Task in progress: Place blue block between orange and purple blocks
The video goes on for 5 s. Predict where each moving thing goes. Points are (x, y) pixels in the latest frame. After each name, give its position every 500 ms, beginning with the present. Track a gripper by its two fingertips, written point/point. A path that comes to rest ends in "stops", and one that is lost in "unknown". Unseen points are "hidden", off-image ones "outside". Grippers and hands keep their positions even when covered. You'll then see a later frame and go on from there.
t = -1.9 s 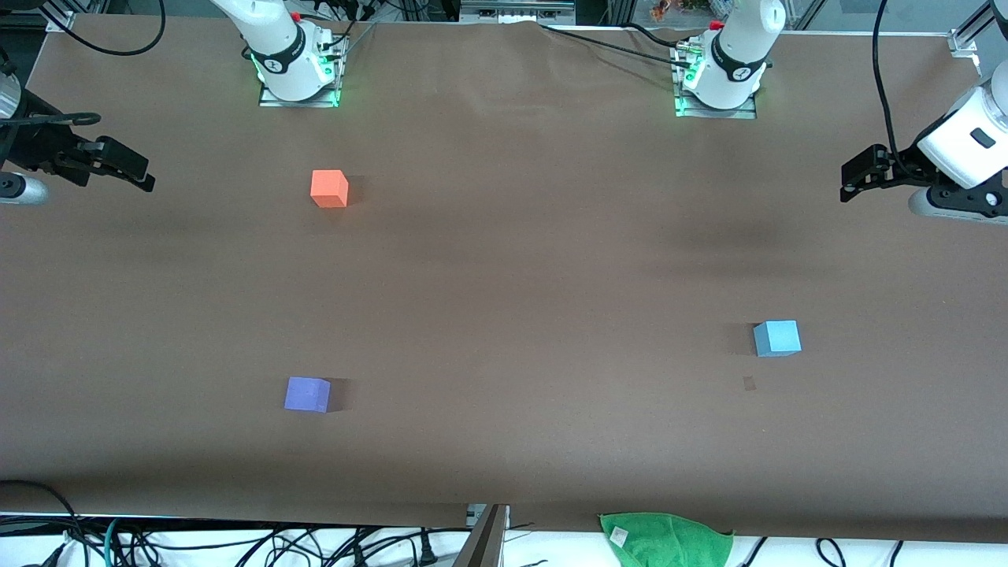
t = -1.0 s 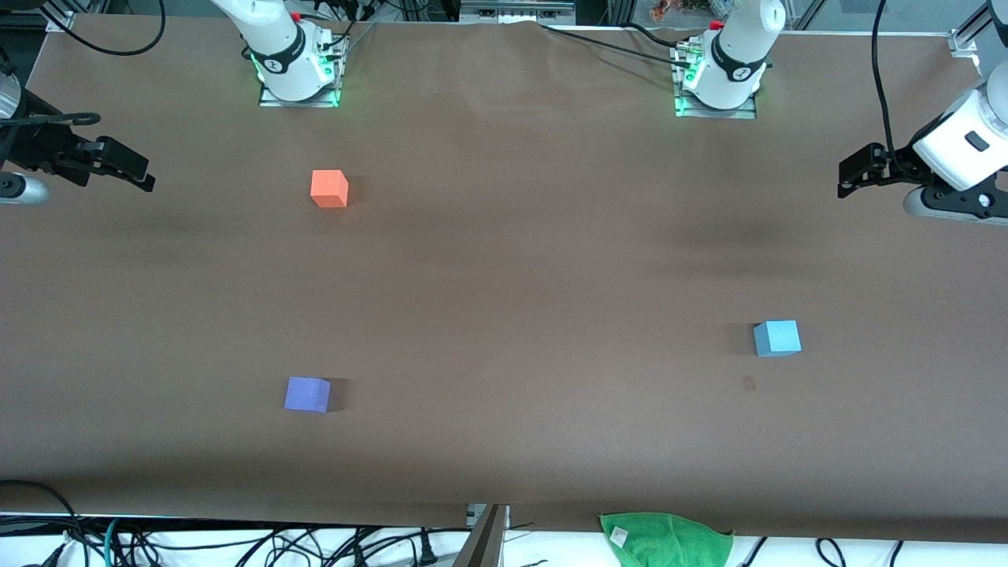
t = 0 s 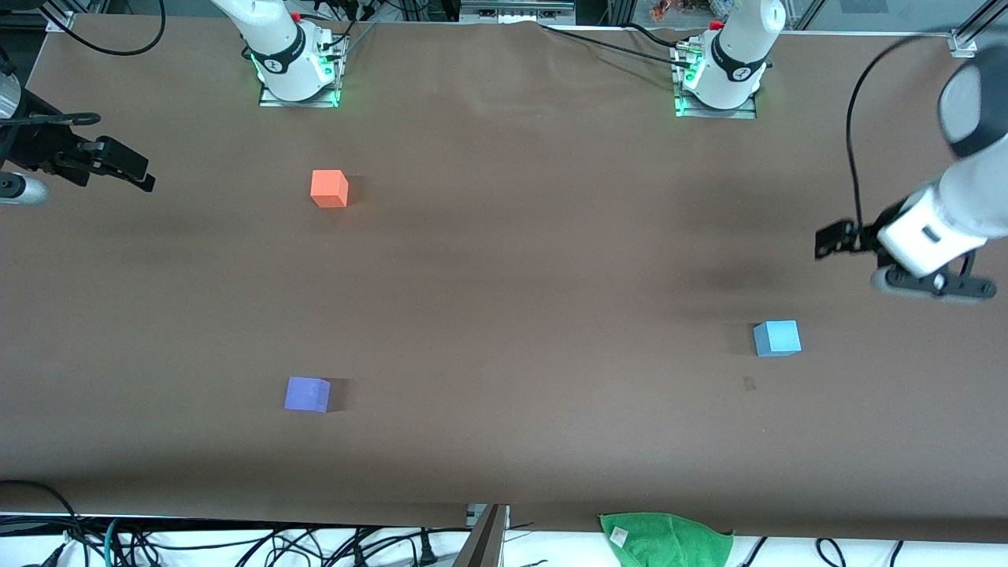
light blue block: (776, 339) (776, 339) (776, 339) (776, 339) (776, 339) (776, 339) (761, 339) (751, 339) hidden hidden hidden
robot's left gripper: (818, 253)/(876, 261) (792, 326)/(842, 333) (775, 336)/(820, 342) (769, 340)/(811, 342) (758, 341)/(800, 343) (758, 340)/(795, 341) (757, 341)/(782, 343) (706, 326)/(733, 329) (583, 277)/(611, 278) (503, 254)/(529, 254) (494, 259)/(520, 259)

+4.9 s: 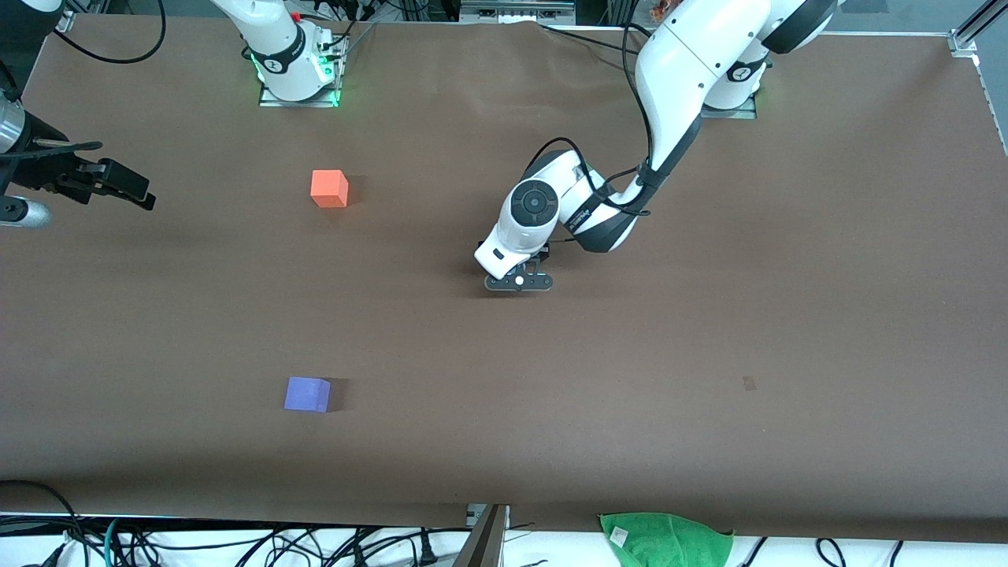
robot's left gripper: (495, 259)/(520, 259) (486, 264)/(527, 264) (537, 246)/(586, 246) (665, 221)/(725, 225) (763, 196)/(830, 199) (827, 195)/(894, 203) (818, 202)/(882, 205) stops
robot's right gripper: (91, 199)/(150, 204) (99, 213)/(156, 219) (133, 233)/(187, 237) (224, 251)/(277, 247) (325, 268)/(375, 264) (429, 279)/(476, 277) (477, 270)/(520, 266) (479, 257)/(520, 252) (479, 259)/(519, 254) (483, 259)/(523, 254) (490, 260)/(517, 258)

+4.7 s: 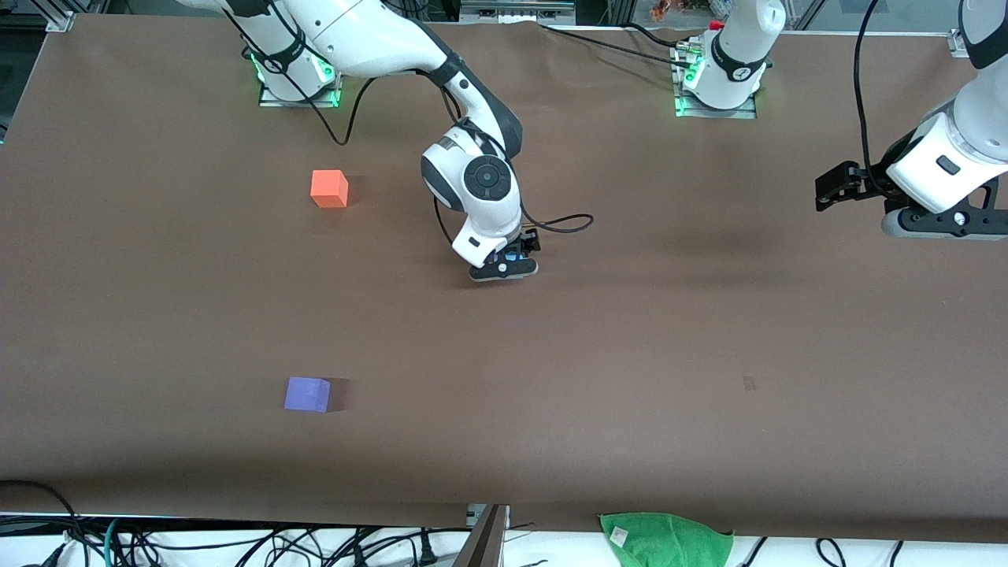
light blue block: hidden hidden (455, 283) (338, 298) (323, 290) (324, 286) stops
robot's right gripper: (483, 259)/(523, 255) (491, 261)/(515, 259) (436, 286)/(461, 286) (311, 298)/(337, 297) (312, 285)/(336, 285) (307, 280)/(331, 281) (304, 279)/(327, 281) (299, 278)/(330, 281) (286, 283)/(328, 286) (235, 275)/(285, 278) (163, 210)/(220, 208)

